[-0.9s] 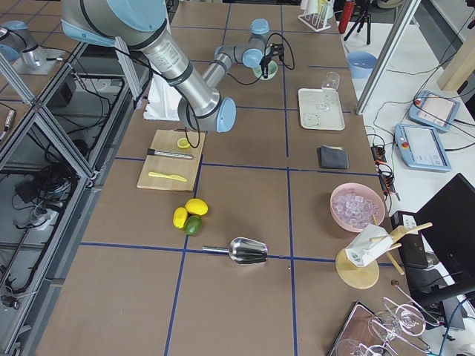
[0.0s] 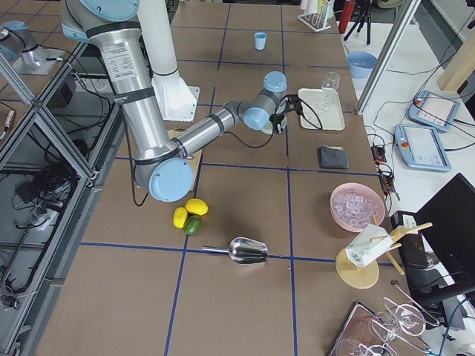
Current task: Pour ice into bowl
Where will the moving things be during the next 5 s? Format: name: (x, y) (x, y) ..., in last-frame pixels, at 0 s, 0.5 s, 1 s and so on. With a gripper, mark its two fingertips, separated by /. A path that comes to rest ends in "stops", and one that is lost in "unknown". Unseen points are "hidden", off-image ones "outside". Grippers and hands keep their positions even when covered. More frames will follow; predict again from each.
light green bowl: (272, 122) (265, 145) (258, 168) hidden hidden (255, 176) stops
robot's right gripper: (276, 130)/(276, 131) (263, 174)/(264, 175) (261, 188)/(261, 189) (267, 187)/(270, 195) (278, 209)/(287, 231) (267, 232)/(272, 258) (254, 230)/(255, 257) (248, 231)/(250, 257) stops

